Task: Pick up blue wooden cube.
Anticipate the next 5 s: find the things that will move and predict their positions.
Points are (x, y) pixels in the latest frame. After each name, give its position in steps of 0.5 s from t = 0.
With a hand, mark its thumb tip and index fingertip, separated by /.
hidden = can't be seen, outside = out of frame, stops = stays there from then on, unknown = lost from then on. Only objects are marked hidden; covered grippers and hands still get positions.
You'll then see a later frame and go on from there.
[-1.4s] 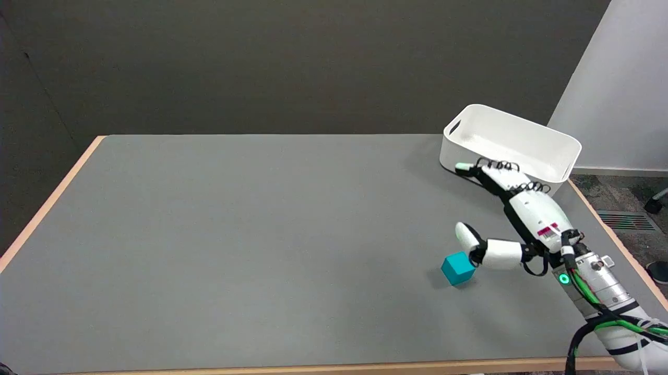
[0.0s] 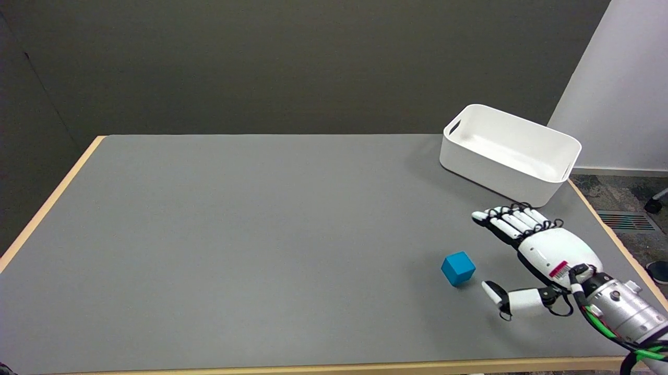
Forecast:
blue wooden cube: (458, 269) (458, 269) (458, 269) (458, 269) (459, 271) (459, 271) (459, 271) (459, 271) (457, 261) (452, 245) (448, 228)
white five-fingered robot hand: (483, 283)/(473, 217) (482, 276)/(465, 221) (482, 270)/(459, 223) (470, 285)/(443, 236) (456, 294)/(425, 249) (456, 286)/(426, 243) (460, 283)/(432, 244) (466, 281)/(443, 251) (464, 271)/(446, 245) (458, 257)/(445, 230) (452, 242)/(444, 215)

